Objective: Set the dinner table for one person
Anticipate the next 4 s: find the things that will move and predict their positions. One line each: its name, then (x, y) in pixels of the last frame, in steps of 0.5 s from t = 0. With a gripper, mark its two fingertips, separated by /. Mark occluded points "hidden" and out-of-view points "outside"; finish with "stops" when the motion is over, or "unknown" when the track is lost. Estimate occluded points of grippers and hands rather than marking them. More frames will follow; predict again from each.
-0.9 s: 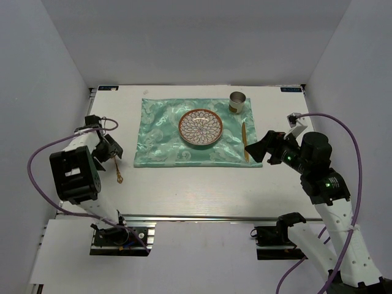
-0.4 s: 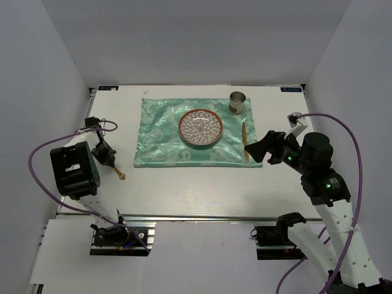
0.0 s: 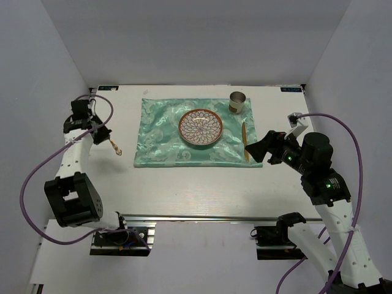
gold fork: (108, 138) (149, 138) stops
robot's left gripper: (109, 137)/(109, 137) (152, 140)/(152, 140) (152, 140)/(152, 140) (150, 142)/(150, 142) (150, 142)/(150, 142) (146, 143)/(152, 143) (121, 131)/(142, 126) (99, 159)/(121, 150) (97, 168)/(120, 159)
robot's right gripper: (247, 146)/(262, 145) (248, 149)/(265, 148) (249, 151)/(266, 150) (249, 152)/(266, 151) (249, 152)/(266, 151) (249, 152)/(266, 150) (263, 142)/(283, 143) (283, 154)/(307, 156) (288, 165)/(313, 168)

